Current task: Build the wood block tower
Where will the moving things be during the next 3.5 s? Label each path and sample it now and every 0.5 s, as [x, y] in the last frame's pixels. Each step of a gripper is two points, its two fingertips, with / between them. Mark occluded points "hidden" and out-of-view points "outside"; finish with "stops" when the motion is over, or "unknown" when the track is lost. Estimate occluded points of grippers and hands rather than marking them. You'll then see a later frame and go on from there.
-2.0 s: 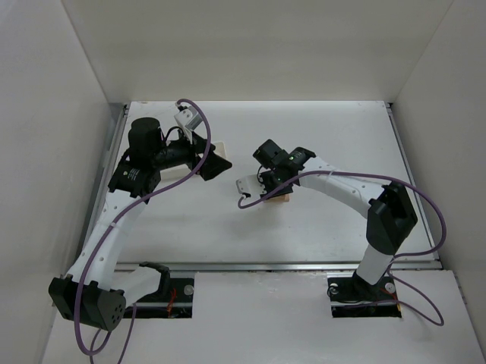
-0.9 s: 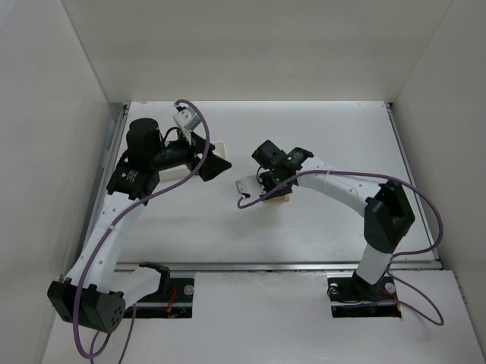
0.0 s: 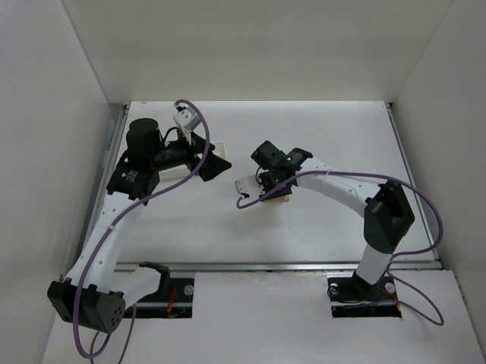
robot's left gripper: [215, 147]/[231, 163] [215, 147]/[231, 163] [215, 147]/[231, 163] [215, 146]/[231, 163] [215, 146]/[231, 163] [188, 137]/[213, 149] [152, 151]/[181, 149] [145, 154]/[174, 150]
robot's right gripper: [281, 192]/[278, 183] [281, 190]/[278, 180] [281, 192]/[277, 178] [282, 197]/[275, 172] [276, 181]/[274, 153] [320, 112]/[350, 106] [403, 101]/[432, 122] [390, 116]/[419, 136]

